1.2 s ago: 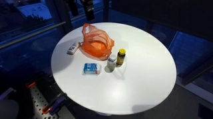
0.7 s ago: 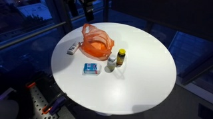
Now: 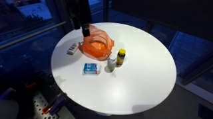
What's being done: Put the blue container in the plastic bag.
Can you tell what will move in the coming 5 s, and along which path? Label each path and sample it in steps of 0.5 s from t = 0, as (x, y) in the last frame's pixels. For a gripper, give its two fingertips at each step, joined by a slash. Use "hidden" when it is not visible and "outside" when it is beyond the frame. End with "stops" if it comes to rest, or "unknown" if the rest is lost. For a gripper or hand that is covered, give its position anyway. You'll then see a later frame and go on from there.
blue container: (92, 68) (92, 68) (92, 68) (92, 68) (92, 68) (92, 68) (92, 69) (92, 69) (93, 68) (94, 57) (96, 47)
gripper: (86, 37)/(78, 31) (86, 51)/(80, 43) (90, 60)/(85, 50) (93, 63)/(89, 53) (94, 65)/(90, 56) (93, 67)/(90, 57) (94, 72)/(92, 62) (95, 74)/(93, 64) (95, 73)/(94, 66) (101, 62)/(99, 56) (101, 49)/(99, 43)

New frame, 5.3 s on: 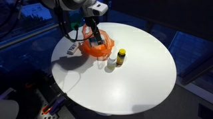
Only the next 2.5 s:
blue container: (97, 41) (98, 40) (100, 43) (101, 45) stops
gripper: (100, 44)/(97, 39) (101, 42)/(99, 38) (103, 43)/(99, 37) (104, 45)/(99, 39) (104, 45)/(95, 38) (101, 40)/(90, 33)

